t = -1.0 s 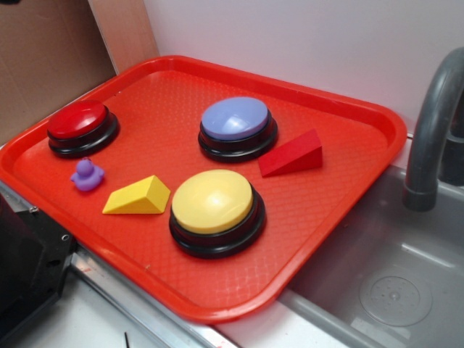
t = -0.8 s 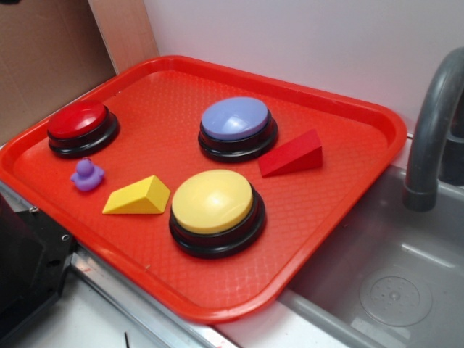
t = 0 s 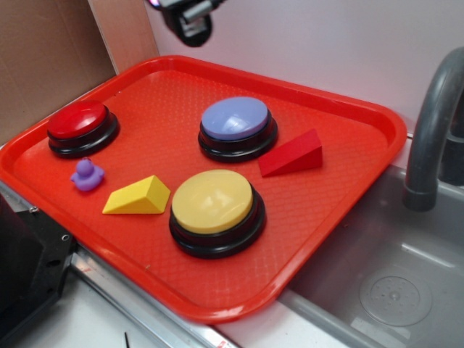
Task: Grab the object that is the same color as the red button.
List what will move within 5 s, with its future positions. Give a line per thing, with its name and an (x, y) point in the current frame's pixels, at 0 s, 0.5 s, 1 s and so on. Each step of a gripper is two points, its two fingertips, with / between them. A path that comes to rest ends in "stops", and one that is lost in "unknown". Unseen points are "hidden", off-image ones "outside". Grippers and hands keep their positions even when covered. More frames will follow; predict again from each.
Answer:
red wedge block: (295, 155) (295, 155) (295, 155) (295, 155) (295, 155) (293, 155) (289, 156) (281, 162) (280, 164) (280, 164) (280, 138)
robot's right gripper: (185, 15)/(209, 44) (254, 58)/(274, 86) (254, 59)/(274, 87) (299, 84)/(314, 120) (314, 103)/(329, 141) (326, 122)/(343, 162) (314, 147)/(331, 186) (310, 150)/(325, 189) (316, 151)/(330, 190) (315, 159)/(329, 196) (319, 152)/(329, 183)

